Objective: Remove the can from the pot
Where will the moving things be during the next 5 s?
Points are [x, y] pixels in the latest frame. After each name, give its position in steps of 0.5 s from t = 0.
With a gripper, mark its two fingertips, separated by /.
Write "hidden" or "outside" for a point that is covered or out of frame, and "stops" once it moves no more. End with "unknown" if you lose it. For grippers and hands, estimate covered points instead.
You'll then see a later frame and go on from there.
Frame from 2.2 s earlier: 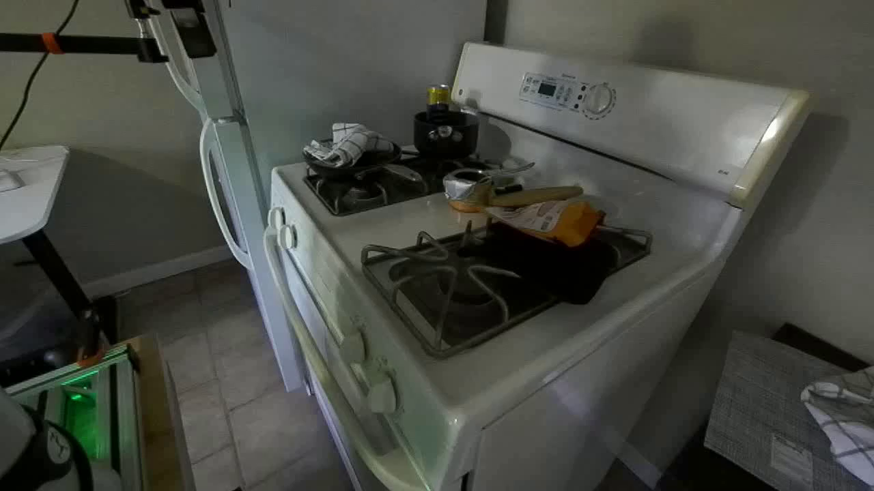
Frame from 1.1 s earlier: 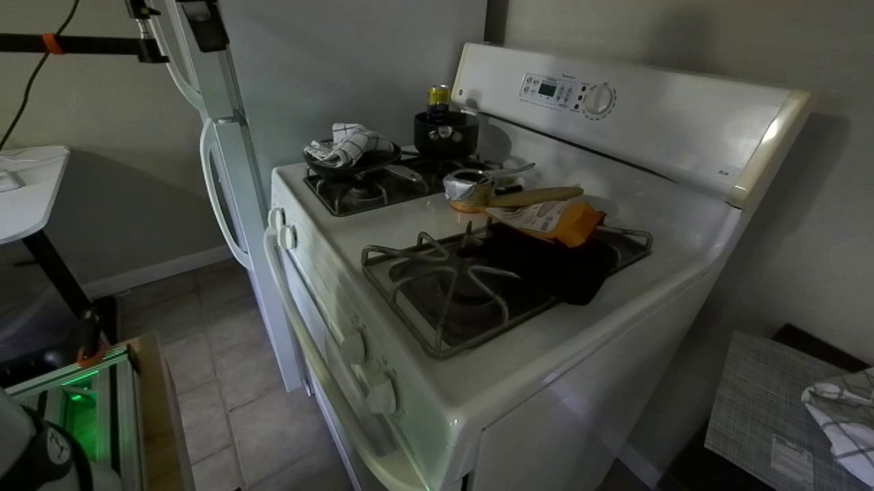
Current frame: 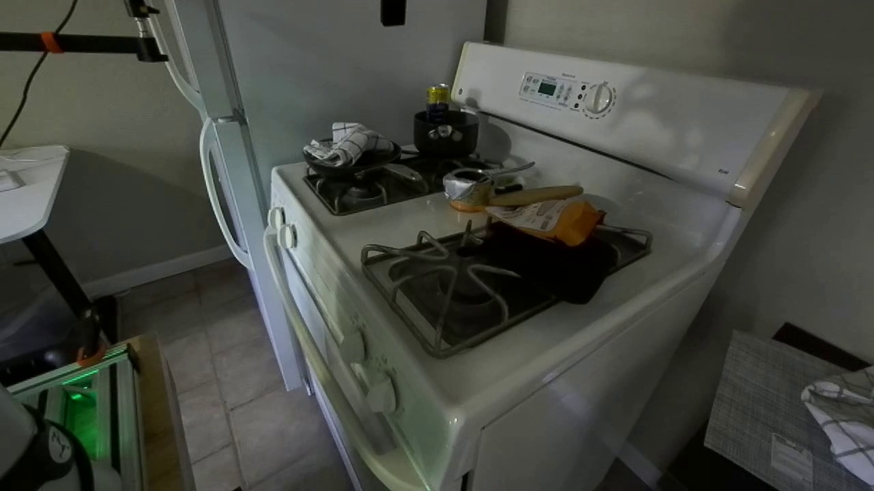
gripper: [394, 27]/outside [392, 28]/outside [452, 51]/[402, 13] [515, 105]/[468, 72] [522, 107]/[476, 74] [508, 103]/[463, 71] [469, 72]/[427, 55] [454, 64]/[415, 54] [465, 62]/[425, 56] [446, 82]/[410, 79] [450, 90]/[415, 89]

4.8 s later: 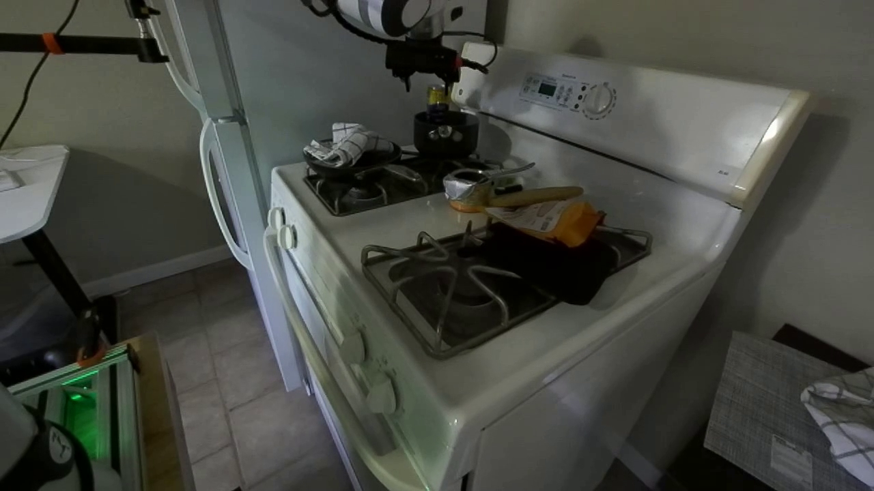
yellow and blue spray can: [438, 117] [438, 117] [439, 117] [441, 114] [444, 92] [474, 65] [508, 67] [525, 105] [529, 129] [533, 142] [543, 146]
gripper: [446, 92]/[411, 90] [451, 90]/[417, 89] [457, 92]/[425, 92] [454, 95]/[432, 95] [452, 74]/[430, 75] [486, 36]/[461, 38] [526, 43]/[500, 43] [544, 85]/[519, 82] [545, 110]/[521, 105] [546, 121]/[523, 116] [559, 124]/[535, 121]

